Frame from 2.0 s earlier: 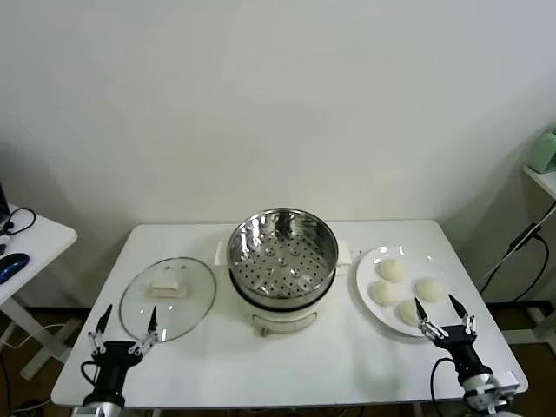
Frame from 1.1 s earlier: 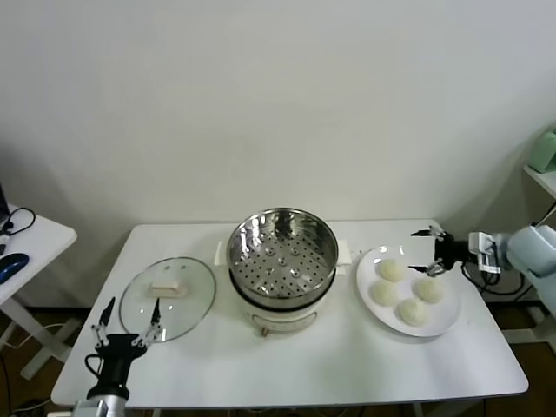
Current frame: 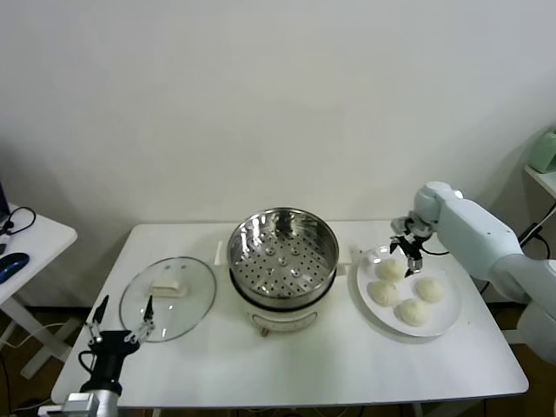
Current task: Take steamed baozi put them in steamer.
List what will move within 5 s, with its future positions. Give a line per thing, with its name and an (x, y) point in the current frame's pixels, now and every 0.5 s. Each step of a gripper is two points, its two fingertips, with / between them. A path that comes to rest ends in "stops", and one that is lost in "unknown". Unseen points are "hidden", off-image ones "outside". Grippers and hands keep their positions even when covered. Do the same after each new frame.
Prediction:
white baozi: (391, 270) (389, 270) (389, 270) (389, 270) (387, 255) (373, 230) (341, 211) (309, 227) (285, 240) stops
robot's right gripper: (388, 256)/(402, 280) (383, 258)/(396, 282) (383, 260)/(396, 284) (384, 263)/(395, 283) (381, 252)/(393, 272) (359, 214)/(378, 230) (307, 208)/(333, 216) (272, 231)/(298, 233) (273, 243)/(298, 245) (272, 245)/(299, 247) (275, 238)/(306, 240)

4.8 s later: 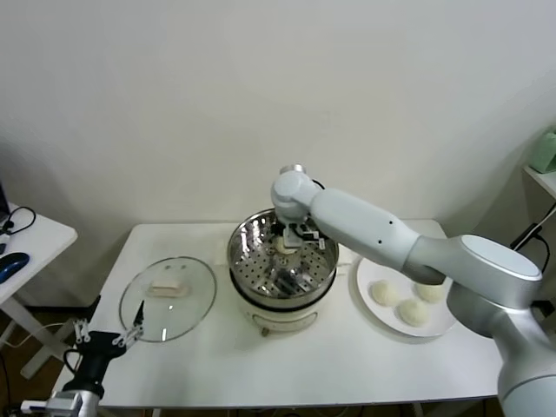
white baozi: (383, 293) (383, 293) (383, 293) (383, 293) (383, 293) (383, 293) (383, 293) (383, 283) (379, 259) (341, 212) (284, 206)
robot's left gripper: (96, 300)/(139, 304) (98, 298)/(140, 301) (98, 296)/(140, 300) (100, 293)/(142, 297) (101, 298)/(143, 301) (99, 300)/(141, 303) (98, 304)/(140, 306) (98, 304)/(140, 307) (100, 302)/(142, 305) (106, 301)/(147, 305) (108, 292)/(150, 297)
robot's right gripper: (271, 244)/(302, 245) (291, 225)/(324, 232) (352, 216)/(372, 244) (391, 249)/(403, 278) (387, 272)/(397, 300) (379, 280)/(389, 307) (378, 283)/(387, 308) (379, 281)/(387, 303) (375, 245)/(380, 267) (335, 184)/(338, 207) (270, 208)/(274, 231)

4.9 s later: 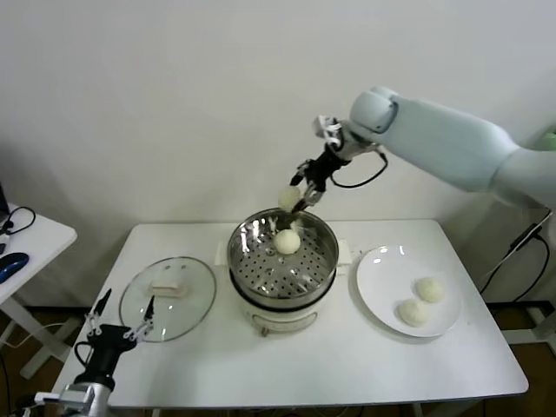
white baozi: (290, 199) (260, 237) (260, 253) (261, 262) stops
robot's left gripper: (107, 294)/(149, 298) (107, 291)/(149, 296) (109, 292)/(151, 296) (111, 292)/(153, 296) (110, 292)/(152, 297) (114, 293)/(156, 298) (117, 295)/(158, 300) (113, 300)/(155, 303) (112, 305)/(154, 308) stops
robot's right gripper: (280, 198)/(284, 221) (252, 236)/(257, 259) (259, 249)/(265, 272) (257, 255)/(264, 278) (256, 254)/(265, 281) (283, 225)/(296, 253) (354, 222)/(371, 252) (408, 267)/(429, 297) (418, 291)/(438, 320) (406, 297)/(425, 326) (401, 300)/(418, 325)

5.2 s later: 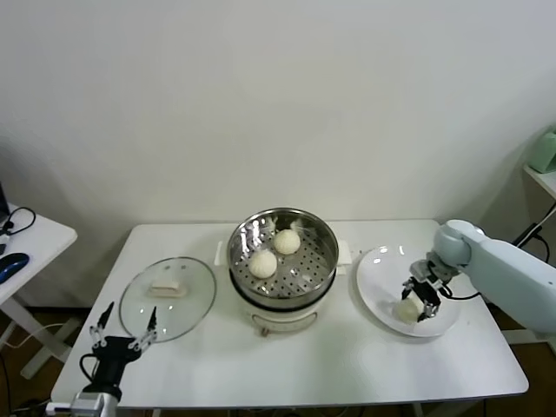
white baozi: (410, 310) (407, 301) (387, 237) (334, 247) (300, 258) (295, 271) (289, 283) stops
robot's left gripper: (110, 306)/(151, 309) (110, 306)/(151, 309) (113, 308)/(154, 312) (116, 306)/(157, 311) (117, 308)/(157, 314) (118, 307)/(158, 314) (118, 310)/(158, 316) (119, 310)/(159, 316) (119, 309)/(159, 315) (112, 300)/(153, 305) (121, 295)/(162, 303)
robot's right gripper: (401, 303)/(416, 324) (398, 292)/(413, 313) (372, 231)/(395, 245) (313, 230)/(341, 233) (278, 271)/(305, 268) (270, 287)/(296, 280) (273, 293)/(300, 286) (272, 295)/(306, 285) (272, 278)/(306, 271) (308, 225)/(339, 243) (400, 225)/(419, 255)

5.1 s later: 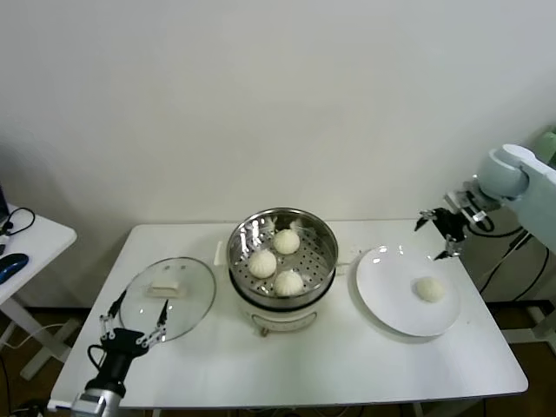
white baozi: (429, 289) (429, 289) (429, 289) (430, 290) (431, 290) (426, 282) (393, 250) (360, 219) (333, 211) (315, 239) (314, 254)
robot's left gripper: (122, 295)/(163, 303) (118, 299)/(159, 307) (117, 303)/(157, 310) (116, 304)/(157, 311) (115, 303)/(155, 310) (114, 302)/(155, 309) (112, 301)/(154, 307) (115, 299)/(156, 306) (120, 291)/(161, 299) stops
robot's right gripper: (414, 232)/(432, 262) (430, 257)/(445, 287) (422, 271)/(434, 299) (422, 277)/(434, 305) (425, 281)/(436, 305) (426, 279)/(436, 303) (420, 263)/(428, 285) (378, 206)/(383, 228) (323, 200)/(326, 221) (308, 233)/(312, 254) (312, 249)/(316, 269)

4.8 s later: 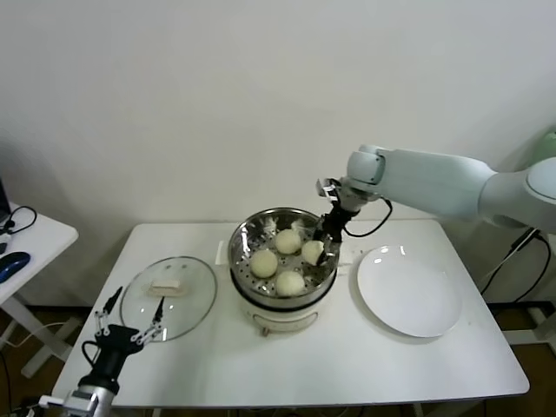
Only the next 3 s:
robot's left gripper: (118, 291)/(159, 300) (120, 290)/(160, 299) (121, 292)/(161, 300) (120, 292)/(161, 300) (108, 284)/(150, 290) (115, 280)/(157, 287) (111, 279)/(153, 285)
robot's right gripper: (312, 245)/(317, 266) (312, 250)/(316, 270) (309, 246)/(315, 272) (302, 236)/(307, 263) (300, 211)/(301, 240) (313, 190)/(307, 221) (333, 185)/(315, 214)

